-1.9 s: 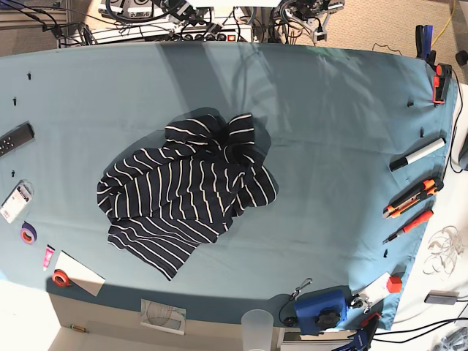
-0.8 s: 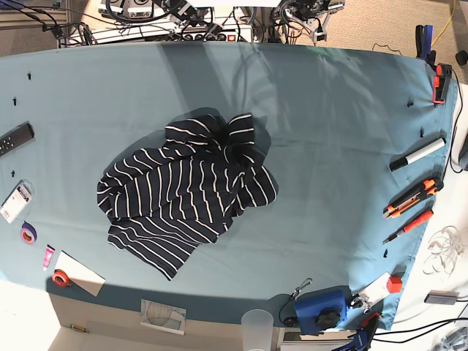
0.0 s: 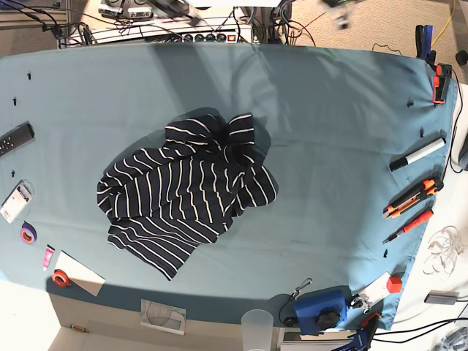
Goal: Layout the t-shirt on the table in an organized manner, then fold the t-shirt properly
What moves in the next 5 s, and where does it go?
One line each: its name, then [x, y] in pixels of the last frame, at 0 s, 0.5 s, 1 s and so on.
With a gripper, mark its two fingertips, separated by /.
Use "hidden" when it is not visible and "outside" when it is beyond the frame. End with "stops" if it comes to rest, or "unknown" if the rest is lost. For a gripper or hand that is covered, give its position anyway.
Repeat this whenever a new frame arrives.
robot's left gripper: [326, 5]/[325, 5] outside [378, 0]/outside [374, 43]/[374, 43] [375, 61]/[375, 61] [377, 109]/[376, 109] [371, 130]/[357, 124] stops
robot's right gripper: outside outside outside [149, 27]/[149, 27] [117, 71]/[116, 71] [150, 122]/[150, 122] [152, 116]/[131, 125] [217, 128]/[200, 139] [233, 142]/[214, 151] [220, 157]/[218, 158] [187, 212]/[184, 213]

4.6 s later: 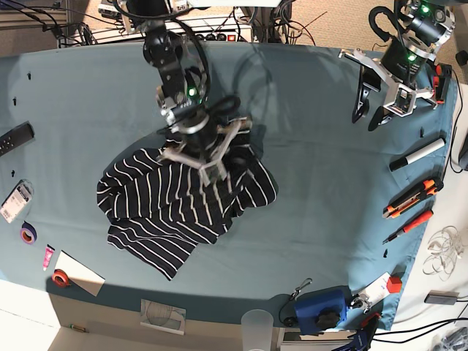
navy striped t-shirt: [186, 192] [180, 191] [174, 190] [168, 189] [165, 187] [163, 186] [164, 190] [191, 194] [233, 199] [247, 204] [244, 210]
robot's left gripper: [371, 130]/[357, 124] [371, 130]/[357, 124] [326, 116]/[313, 106] [285, 152]/[266, 137] [253, 152]/[239, 135] [239, 162]/[227, 149] [277, 191]/[275, 190] [387, 227]/[384, 227] [405, 245]/[403, 244] [386, 274]/[384, 274] [405, 282]/[381, 277]
robot's right gripper: [219, 162]/[217, 163] [157, 220]/[154, 220] [68, 199]/[66, 198] [51, 177]/[49, 177] [33, 167]/[31, 166] [32, 162]/[30, 161] [35, 168]/[34, 167] [31, 187]/[30, 186] [47, 215]/[45, 214] [68, 249]/[66, 248] [79, 276]/[67, 272]

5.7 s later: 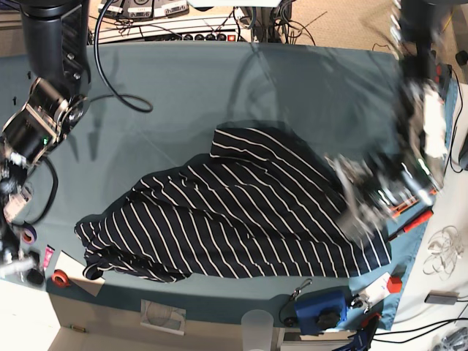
navy striped t-shirt: [240, 218] [240, 218] [240, 218] [240, 218] [243, 220] [251, 227] [254, 223] stops
robot's left gripper: [346, 228]/[327, 214] [285, 160]/[269, 141] [243, 136]/[235, 116] [242, 144]/[235, 131] [227, 153]/[226, 152] [337, 181]/[335, 180] [375, 163]/[373, 163] stops
robot's right gripper: [47, 287]/[36, 282] [39, 207]/[30, 202] [24, 171]/[15, 166] [23, 172]/[14, 167] [24, 171]/[15, 166] [34, 166]/[26, 162] [79, 162]/[71, 159] [128, 190]/[116, 191] [124, 203]/[124, 203] [100, 286]/[100, 286] [124, 249]/[114, 249]

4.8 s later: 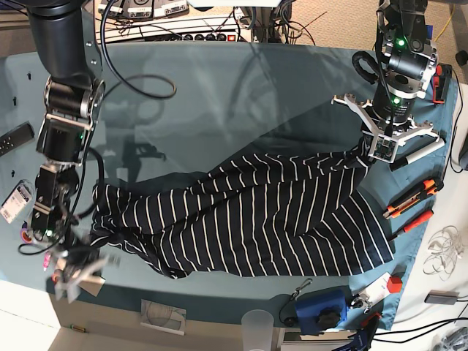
robot's right gripper: [103, 272]/[103, 272] [100, 248]/[88, 247] [99, 176]/[87, 176] [115, 188]/[105, 187] [117, 204]/[116, 204] [85, 236]/[84, 236] [85, 201]/[74, 199] [119, 192]/[109, 189] [133, 210]/[121, 209] [122, 214]/[122, 215] [101, 261]/[101, 261]

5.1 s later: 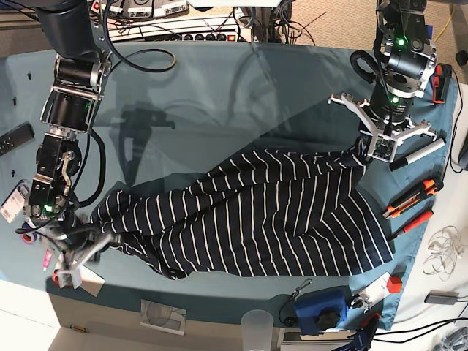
navy striped t-shirt: [255, 219] [255, 220] [252, 222] [247, 226] [240, 220] [239, 220] [239, 220] [241, 218] [245, 214] [248, 214] [241, 210]
robot's left gripper: [369, 163]/[367, 162] [369, 163]/[367, 163] [368, 163]/[367, 162] [368, 163]/[366, 163] [365, 163]/[363, 162] [364, 163]/[363, 162] [364, 163]/[363, 162] [372, 165]/[356, 160] stops
robot's right gripper: [100, 255]/[100, 255] [128, 215]/[114, 220] [125, 239]/[124, 239] [89, 293]/[89, 293] [100, 279]/[90, 279] [78, 241]/[68, 241] [69, 190]/[61, 187] [107, 224]/[99, 221] [127, 226]/[125, 225] [130, 249]/[130, 249] [102, 209]/[101, 209]

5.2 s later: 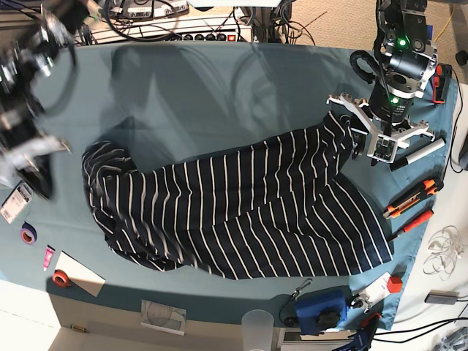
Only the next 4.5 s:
navy striped t-shirt: [238, 208] [238, 208] [238, 208] [238, 208] [239, 207] [239, 206] [238, 208] [230, 212] [218, 210] [205, 208]
robot's left gripper: [373, 166]/[357, 161] [368, 164]/[352, 158] [349, 150]/[326, 132] [344, 147]/[326, 136] [369, 149]/[367, 149] [371, 149]/[369, 149] [368, 155]/[366, 155] [389, 148]/[387, 147] [422, 147]/[420, 147] [456, 218]/[454, 218]
robot's right gripper: [58, 193]/[58, 193] [84, 204]/[83, 204] [48, 182]/[38, 181] [59, 136]/[51, 134] [88, 144]/[75, 142] [115, 167]/[99, 165] [95, 203]/[93, 203] [58, 207]/[57, 207] [24, 188]/[22, 189] outside

